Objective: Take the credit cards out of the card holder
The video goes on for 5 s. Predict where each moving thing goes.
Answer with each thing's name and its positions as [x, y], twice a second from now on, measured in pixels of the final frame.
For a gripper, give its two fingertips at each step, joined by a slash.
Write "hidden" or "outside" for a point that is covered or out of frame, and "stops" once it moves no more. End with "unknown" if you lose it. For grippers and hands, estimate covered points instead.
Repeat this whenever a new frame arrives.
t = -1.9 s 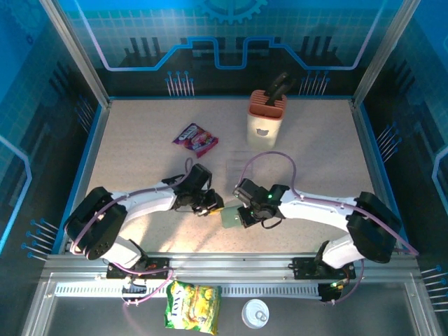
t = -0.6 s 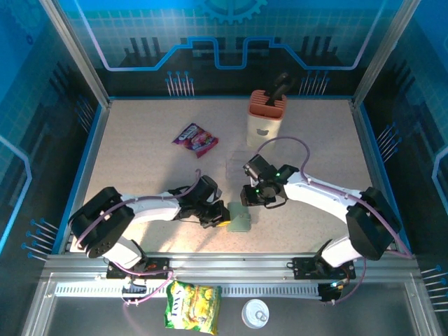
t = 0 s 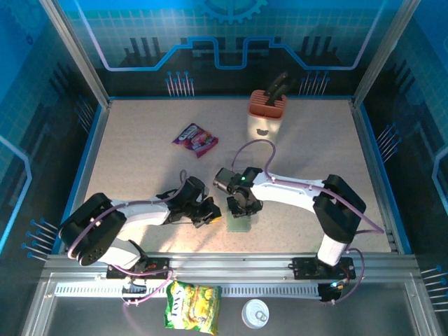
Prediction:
robot's left gripper: [221, 217]/[221, 217] [221, 215]/[221, 215] [222, 215]/[222, 215] [226, 214]/[226, 214] [232, 213]/[232, 213] [237, 217]/[237, 217] [238, 218]/[238, 218] [239, 217]/[239, 217] [241, 217]/[241, 217] [244, 214]/[246, 213] [236, 213]/[240, 211]
robot's right gripper: [240, 214]/[246, 212] [238, 217]/[243, 216] [240, 216]/[244, 215] [241, 216]/[248, 214] [243, 216]/[247, 216] [245, 216]/[246, 216] [247, 216]/[247, 216] [250, 214]/[250, 214] [260, 214]/[260, 214] [261, 212]/[267, 212] [261, 214]/[264, 214]

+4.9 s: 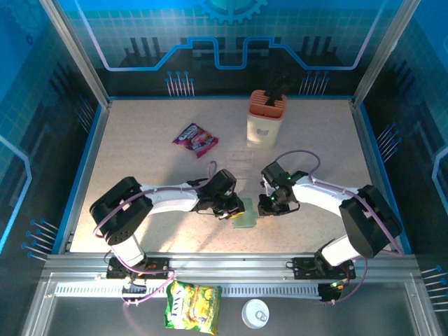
green card holder: [243, 213] [241, 212] [237, 207] [228, 208] [235, 207] [238, 208] [237, 208] stops
robot's left gripper: [239, 213]/[242, 212] [231, 203]/[237, 201] [212, 180]/[219, 177] [210, 186]/[217, 183] [220, 204]/[221, 204] [218, 212]/[218, 212] [219, 212]/[219, 212] [220, 215]/[220, 215] [216, 219]/[216, 219] [217, 216]/[217, 216] [215, 220]/[215, 220]
robot's right gripper: [262, 214]/[265, 214] [257, 213]/[257, 213] [248, 201]/[248, 201] [233, 200]/[233, 200] [263, 203]/[263, 203] [265, 211]/[265, 211] [264, 207]/[271, 206] [241, 189]/[248, 187] [245, 205]/[257, 201] [247, 210]/[266, 204] [246, 213]/[266, 207]

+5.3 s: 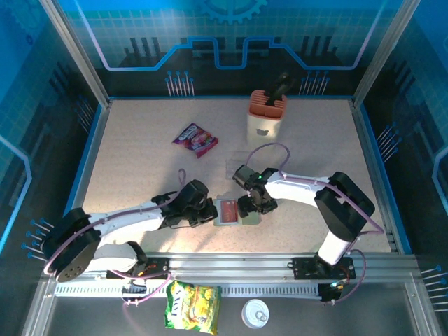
robot's left gripper: [216, 215]/[216, 215] [226, 206]/[226, 206] [223, 211]/[223, 211] [219, 213]/[219, 213] [222, 209]/[222, 209] [222, 211]/[222, 211] [221, 212]/[221, 212] [221, 212]/[221, 212] [221, 212]/[221, 212] [227, 205]/[227, 205] [224, 210]/[224, 210]
robot's right gripper: [246, 213]/[265, 207] [236, 201]/[255, 197] [232, 206]/[244, 206] [230, 207]/[237, 207] [231, 208]/[236, 209] [231, 208]/[236, 209] [232, 210]/[236, 211] [233, 211]/[237, 212] [236, 211]/[240, 212] [238, 206]/[243, 207] [238, 207]/[245, 209]

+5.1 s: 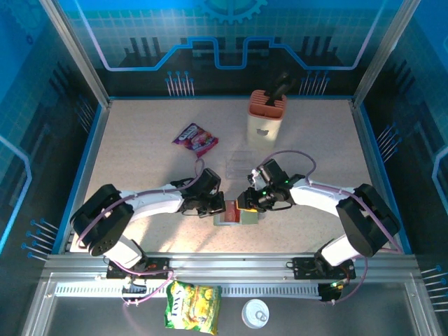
red credit card: [232, 211] [232, 211] [232, 211] [232, 211] [234, 211] [237, 211] [239, 211] [240, 211] [239, 210] [239, 207] [240, 200]
robot's right gripper: [238, 207]/[245, 209] [238, 210]/[243, 212] [236, 211]/[240, 213] [237, 212]/[237, 212] [244, 211]/[244, 211] [249, 206]/[249, 206] [248, 207]/[248, 207] [245, 210]/[245, 210] [242, 208]/[242, 208] stops

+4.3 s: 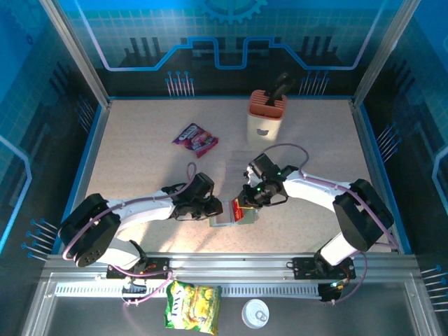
red credit card: [238, 209] [240, 203] [241, 196] [243, 190] [242, 182] [241, 174] [240, 166] [240, 162] [240, 165] [242, 172] [240, 178]
robot's left gripper: [215, 213]/[220, 211] [215, 213]/[220, 211] [214, 205]/[219, 203] [200, 200]/[207, 197] [194, 198]/[202, 194] stops
robot's right gripper: [240, 206]/[243, 206] [239, 206]/[241, 206] [242, 204]/[242, 204] [246, 188]/[246, 188] [245, 162]/[245, 162] [241, 160]/[241, 160] [242, 163]/[242, 163] [241, 158]/[241, 158] [242, 161]/[242, 161] [243, 168]/[243, 168] [240, 175]/[240, 175]

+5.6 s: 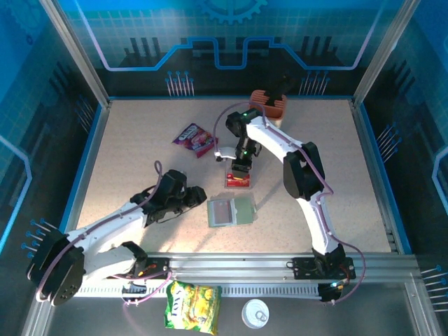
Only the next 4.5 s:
robot's left gripper: [195, 201]/[204, 196] [201, 204]/[208, 200] [210, 207]/[212, 206] [211, 212]/[211, 212] stops
robot's right gripper: [237, 179]/[238, 175] [233, 174]/[236, 167] [230, 185]/[234, 183] [232, 193]/[237, 192] [229, 197]/[235, 196] [226, 206]/[231, 206] [224, 210]/[230, 210] [220, 210]/[226, 210] stops

